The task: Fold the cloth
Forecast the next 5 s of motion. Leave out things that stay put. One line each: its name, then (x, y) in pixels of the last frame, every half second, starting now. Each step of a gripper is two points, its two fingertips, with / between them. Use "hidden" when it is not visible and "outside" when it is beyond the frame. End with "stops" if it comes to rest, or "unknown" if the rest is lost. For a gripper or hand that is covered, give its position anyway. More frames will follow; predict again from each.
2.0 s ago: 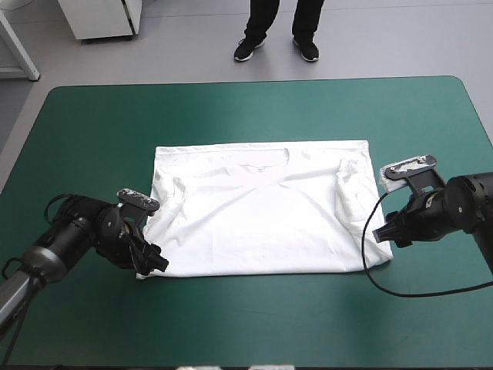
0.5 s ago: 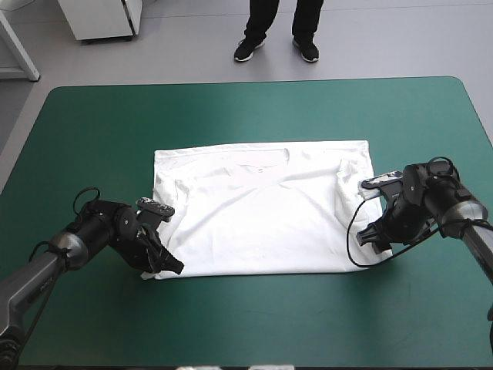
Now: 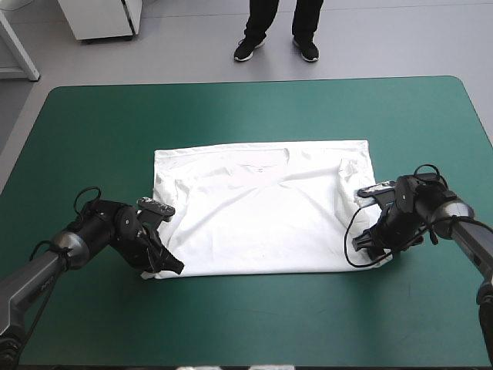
white shirt: (266, 210) (265, 209) (263, 207) (260, 199) (260, 193) (260, 188) (260, 184) stops
left gripper: (176, 268)/(174, 272) (176, 268)/(174, 272) (172, 259)/(170, 264) (166, 234)/(164, 240) (166, 215)/(163, 221) (174, 203)/(171, 209) (181, 190)/(178, 196) (202, 185)/(198, 191) (229, 183)/(225, 189) (250, 182)/(247, 188) (266, 183)/(262, 189)
right gripper: (366, 238)/(375, 259) (367, 246)/(372, 252) (365, 236)/(369, 242) (363, 211)/(366, 216) (360, 191)/(363, 197) (352, 179)/(355, 185) (343, 167)/(347, 173) (355, 164)/(359, 172) (377, 165)/(383, 176) (383, 164)/(391, 177) (368, 160)/(377, 173)

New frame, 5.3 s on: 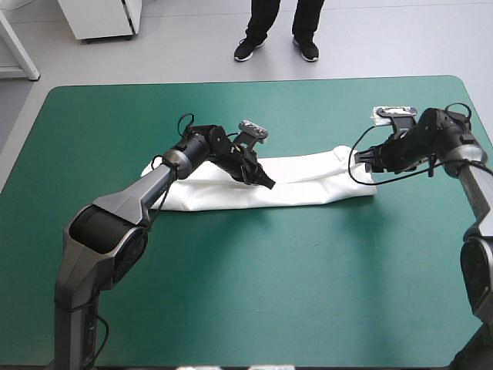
white shirt: (260, 182) (260, 182) (260, 182) (259, 182) (256, 181) (255, 179) (255, 174) (251, 172) (233, 176) (215, 180) (208, 182)
left gripper: (275, 183)/(271, 189) (274, 184)/(271, 190) (274, 187)/(270, 192) (274, 187)/(270, 193) (275, 187)/(271, 192) (270, 183)/(266, 189) (257, 175)/(253, 181) (238, 165)/(235, 171) (195, 146)/(192, 154) (152, 127)/(149, 136) (132, 121)/(129, 131)
right gripper: (360, 157)/(369, 171) (368, 153)/(369, 171) (362, 158)/(361, 178) (350, 158)/(347, 173) (341, 165)/(341, 173) (339, 159)/(339, 166) (336, 145)/(337, 152) (323, 136)/(324, 143) (268, 148)/(269, 155) (213, 161)/(215, 167) (209, 163)/(211, 170)

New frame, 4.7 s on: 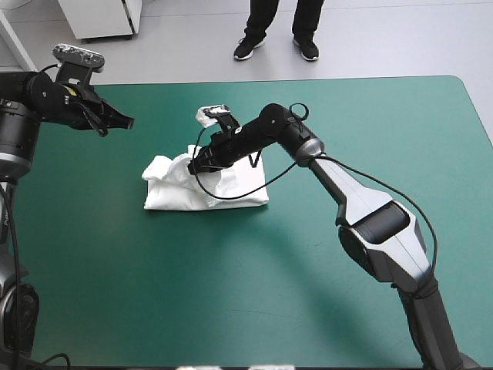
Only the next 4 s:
white shirt: (208, 182) (207, 183) (207, 183) (206, 184) (206, 184) (210, 184) (319, 168) (395, 173) (409, 180)
left gripper: (134, 119)/(131, 129) (131, 122)/(127, 132) (127, 125)/(124, 135) (126, 126)/(122, 137) (126, 128)/(122, 138) (124, 127)/(121, 138) (125, 126)/(123, 136) stops
right gripper: (190, 166)/(192, 173) (223, 161)/(225, 168) (255, 155)/(258, 164) (259, 161)/(262, 170) (243, 175)/(244, 185) (252, 178)/(255, 184) (365, 168)/(367, 175) (443, 185)/(445, 192) (457, 184)/(456, 195)

